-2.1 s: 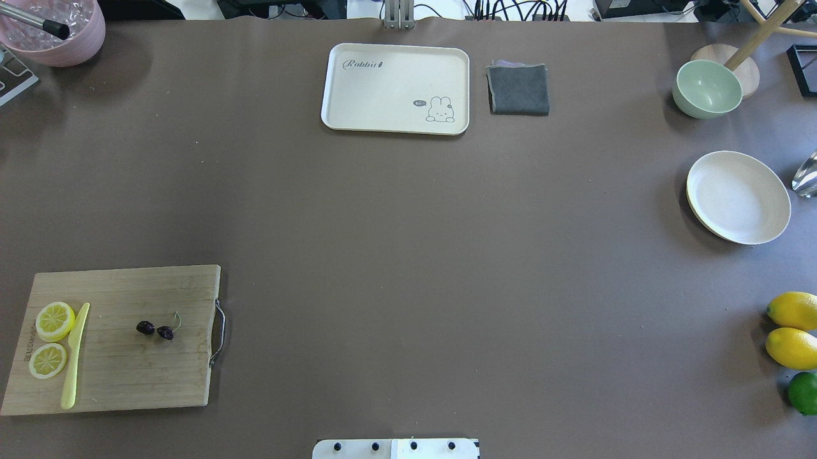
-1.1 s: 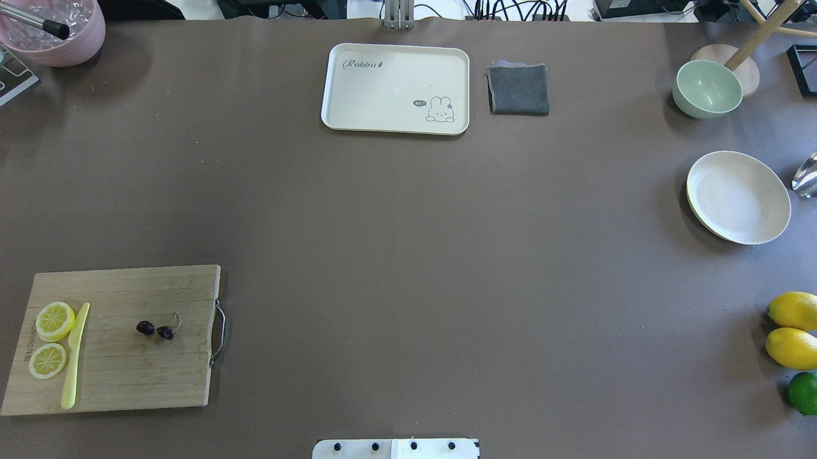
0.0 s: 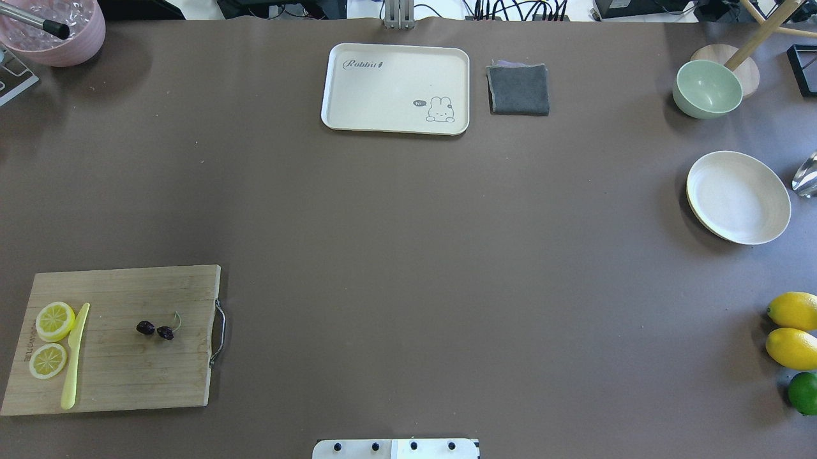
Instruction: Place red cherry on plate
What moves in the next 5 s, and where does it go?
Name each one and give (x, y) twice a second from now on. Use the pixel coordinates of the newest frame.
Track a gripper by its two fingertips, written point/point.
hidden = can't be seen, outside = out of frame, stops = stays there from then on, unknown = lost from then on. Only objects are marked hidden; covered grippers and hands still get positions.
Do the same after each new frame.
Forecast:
round cream plate: (738, 198) (738, 198) (738, 198) (739, 198) (722, 196) (669, 175) (541, 173) (433, 201) (394, 232) (374, 247) (374, 247)
robot's right gripper: outside (799, 208)/outside (790, 215)/outside (787, 218)/(807, 220) (784, 214)/(787, 214) (729, 185)/(731, 186) (588, 185)/(590, 186) (479, 225)/(481, 226) (427, 265)/(431, 267) (425, 233)/(462, 248) (525, 159)/(574, 170)

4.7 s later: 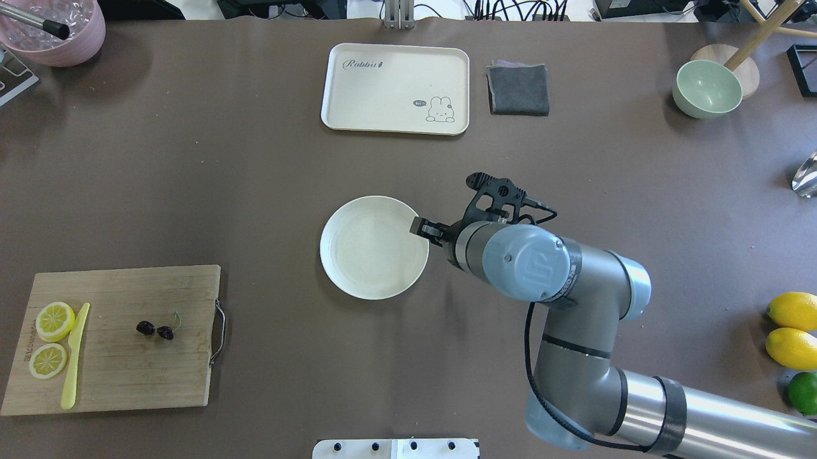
pair of dark red cherries: (157, 329) (157, 329) (157, 329) (157, 329) (157, 329) (157, 329) (159, 320) (162, 309) (173, 300) (219, 280) (302, 254)
robot's left gripper: outside outside/(7, 175) (76, 247)/(118, 247) (118, 301)/(162, 307) (126, 320)/(168, 327) (135, 326)/(177, 335) (140, 328)/(175, 335) (155, 330)/(167, 333) (178, 317)/(182, 318) (259, 287)/(264, 288) (354, 258)/(358, 258)
robot's right gripper: (444, 210)/(488, 226) (572, 140)/(623, 149) (733, 115)/(785, 116) (810, 126)/outside (815, 129)/outside (815, 129)/outside (815, 129)/outside outside outside outside outside

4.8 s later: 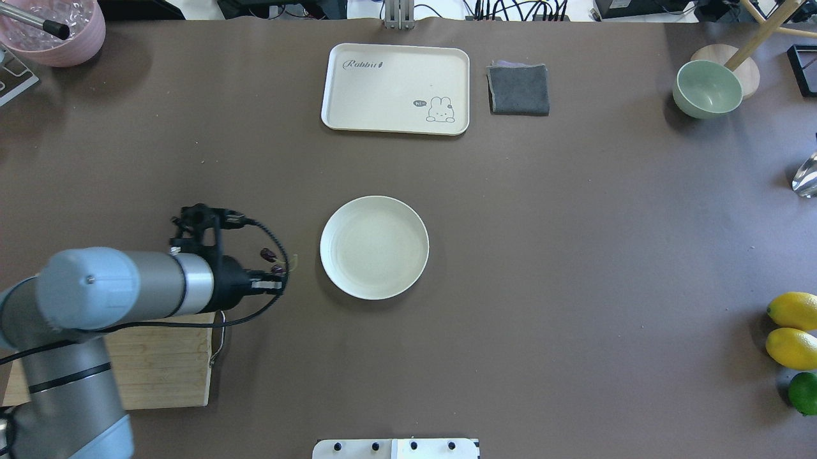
pair of dark red cherries: (273, 263) (344, 241) (358, 247) (366, 257) stops
robot's left gripper: (331, 266)/(336, 266) (354, 252)/(369, 251) (324, 229)/(373, 225) (196, 151)/(254, 152) outside outside outside outside outside outside outside

